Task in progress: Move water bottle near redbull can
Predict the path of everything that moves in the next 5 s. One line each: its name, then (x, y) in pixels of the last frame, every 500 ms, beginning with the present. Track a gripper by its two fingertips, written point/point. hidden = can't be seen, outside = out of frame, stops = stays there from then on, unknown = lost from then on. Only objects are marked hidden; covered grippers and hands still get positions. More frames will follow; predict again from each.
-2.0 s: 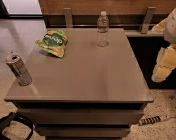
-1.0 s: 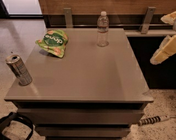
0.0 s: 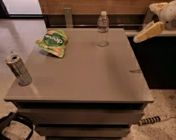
robot gripper: (135, 40)/(150, 6) (127, 36)/(142, 6) (123, 36)/(137, 9) (117, 37)/(131, 12) (112, 37)/(124, 16) (106, 37)/(118, 18) (101, 37)/(113, 17) (98, 34)/(106, 20) (98, 31)/(102, 23) (97, 31)/(101, 24) (96, 30)/(100, 23)

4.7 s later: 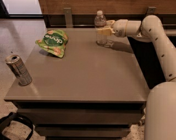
clear plastic water bottle: (101, 29) (100, 28) (98, 27) (93, 27) (84, 35) (76, 42) (67, 45) (61, 47) (59, 51) (54, 57) (47, 60)
robot gripper: (97, 31)/(100, 24) (96, 30)/(99, 22) (94, 29)/(97, 21) (89, 31)/(93, 23) (79, 38)/(83, 30) (70, 46)/(74, 36) (62, 49)/(66, 39) (56, 53)/(59, 41) (54, 56)/(57, 45) (49, 62)/(52, 50) (42, 65)/(45, 54)

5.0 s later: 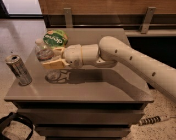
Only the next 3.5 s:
robot gripper: (42, 65)/(45, 54) (39, 66)/(42, 54) (40, 66)/(43, 54) (43, 66)/(46, 54) (44, 65)/(47, 54) (44, 65)/(47, 54) (44, 66)/(47, 53) (43, 70)/(48, 50)

